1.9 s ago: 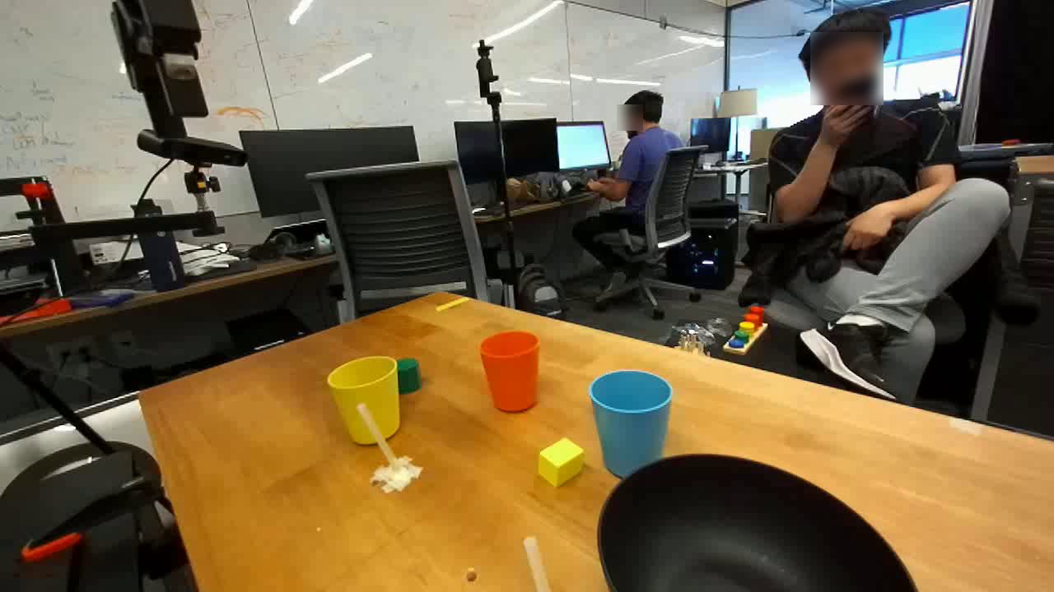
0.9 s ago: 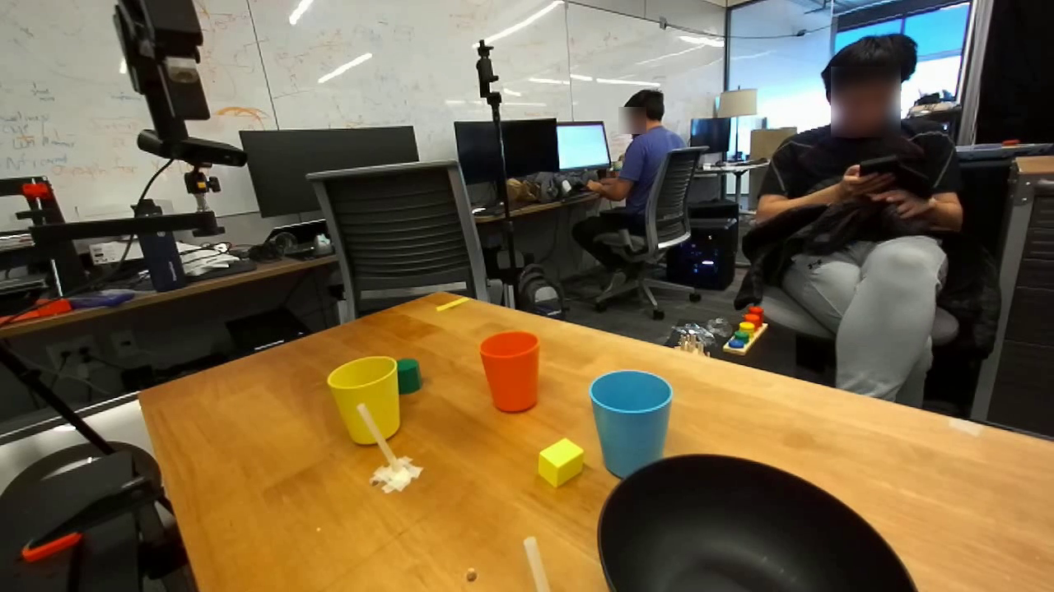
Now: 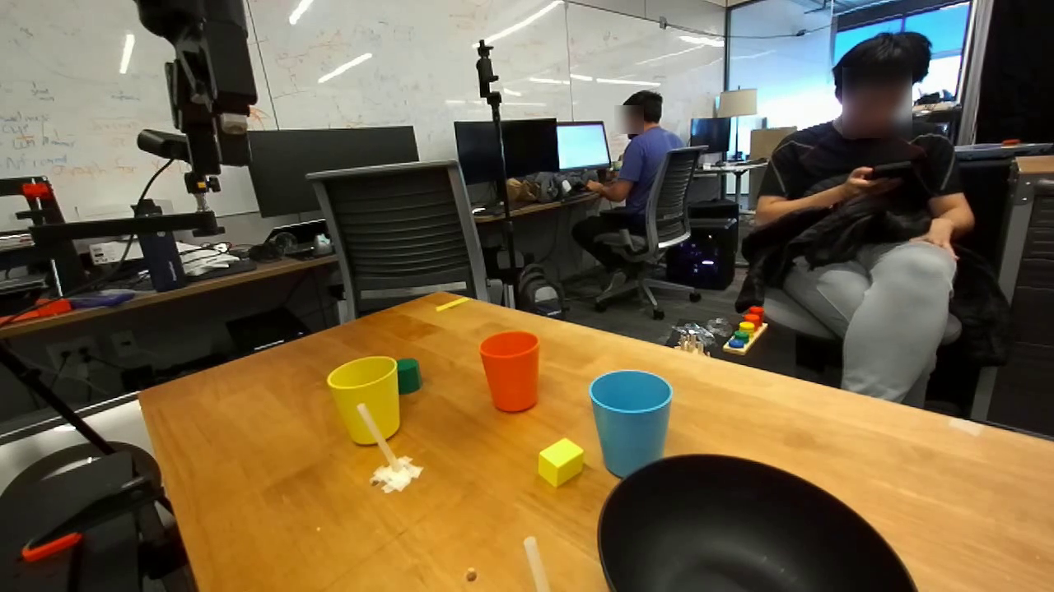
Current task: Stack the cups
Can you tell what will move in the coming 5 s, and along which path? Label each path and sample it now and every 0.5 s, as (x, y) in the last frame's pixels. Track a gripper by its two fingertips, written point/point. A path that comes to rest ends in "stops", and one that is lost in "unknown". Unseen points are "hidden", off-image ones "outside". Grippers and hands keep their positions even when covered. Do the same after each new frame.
yellow cup: (366, 400) (366, 400) (366, 400) (366, 400) (366, 400) (366, 398) (367, 378) (368, 357) (380, 320) (429, 264) (484, 268)
gripper: (239, 163)/(211, 174) (265, 184)/(233, 190) (328, 253)/(288, 249) (341, 329)/(298, 317) (358, 380)/(310, 366) (357, 409)/(322, 397) (345, 402)/(339, 400) (349, 387)/(346, 386) (364, 325)/(361, 325) (420, 265)/(417, 265) (480, 277)/(477, 277)

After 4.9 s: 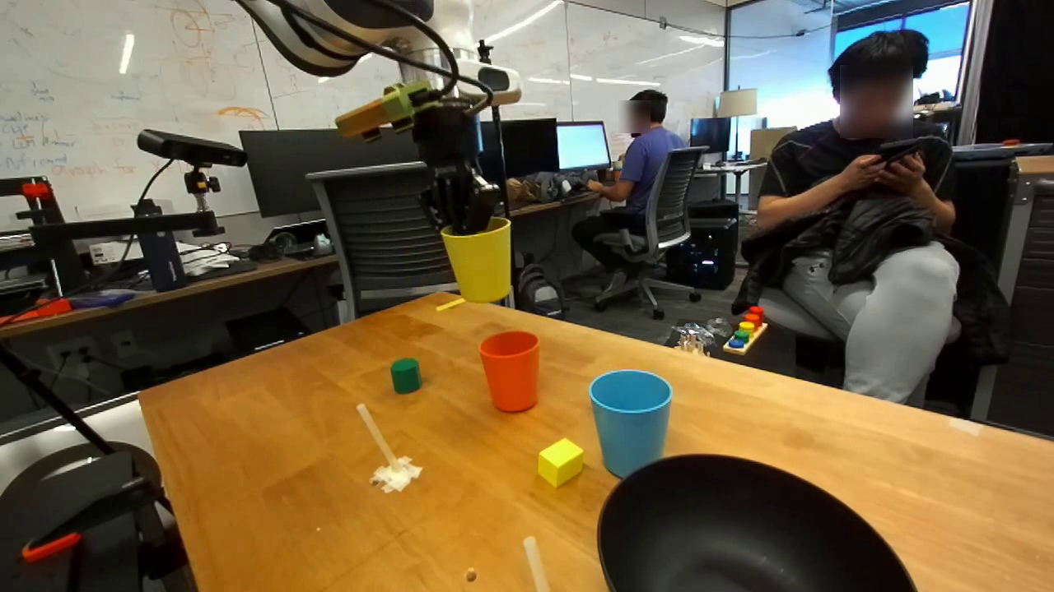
yellow cup: (479, 260) (498, 292) (513, 323) (508, 351) stops
gripper: (468, 268)/(465, 268) (496, 307)/(493, 306) (500, 325)/(498, 324) (499, 324)/(482, 320) (500, 304)/(461, 297) (482, 283)/(440, 278) (485, 268)/(444, 263) (530, 284)/(490, 266) (564, 351)/(533, 297) (605, 419)/(582, 347) (628, 400)/(612, 336)

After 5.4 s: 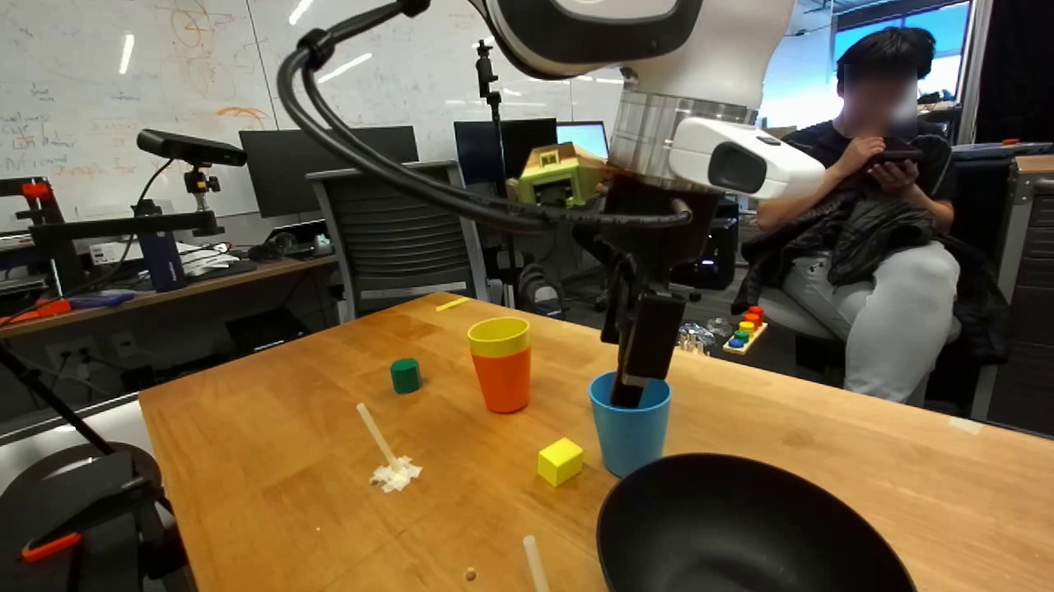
blue cup: (631, 423) (631, 423) (631, 423) (625, 423) (620, 421) (617, 416) (589, 407) (502, 379) (441, 351) (429, 334) (455, 319)
gripper: (622, 408)/(610, 350) (618, 419)/(608, 364) (620, 428)/(608, 374) (611, 452)/(601, 395) (615, 453)/(609, 422) (624, 422)/(623, 418) (605, 408)/(604, 405) (505, 373)/(504, 371) (449, 334)/(447, 333) (430, 298)/(428, 297) (465, 249)/(464, 248)

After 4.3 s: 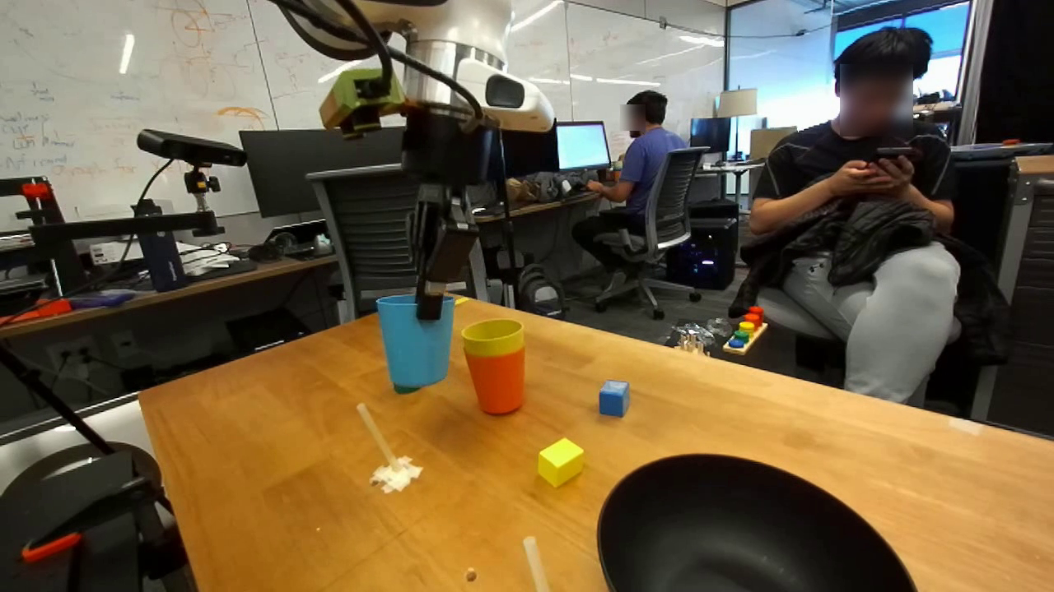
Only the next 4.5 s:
blue cup: (417, 340) (443, 326) (468, 311) (489, 301) (488, 309) (488, 317) (494, 332) (499, 342) stops
gripper: (430, 321)/(428, 319) (448, 262)/(446, 261) (475, 261)/(473, 260) (504, 291)/(502, 289) (497, 297)/(496, 296) (490, 308)/(489, 306) (499, 319)/(495, 315) (506, 336)/(485, 313) (446, 351)/(410, 323) (359, 375)/(309, 356)

